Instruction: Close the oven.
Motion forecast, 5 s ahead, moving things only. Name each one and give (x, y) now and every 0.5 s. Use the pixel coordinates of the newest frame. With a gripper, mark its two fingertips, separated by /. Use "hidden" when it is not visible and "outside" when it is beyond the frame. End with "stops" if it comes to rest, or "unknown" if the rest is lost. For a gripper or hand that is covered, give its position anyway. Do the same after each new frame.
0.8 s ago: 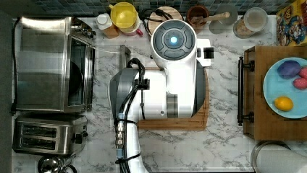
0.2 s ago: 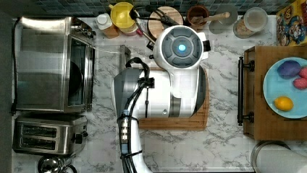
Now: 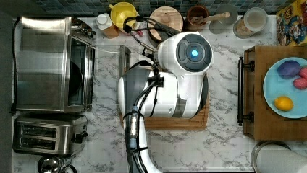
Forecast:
gripper: (162, 60)/(157, 58) (162, 76)/(158, 76) (162, 81)/(159, 80) (159, 75)/(156, 75) (148, 79)/(145, 79) (137, 79)/(134, 79) (132, 84)/(129, 84) (131, 85)/(128, 85) (130, 85)/(127, 84) (128, 83)/(124, 83) (127, 83)/(123, 83)

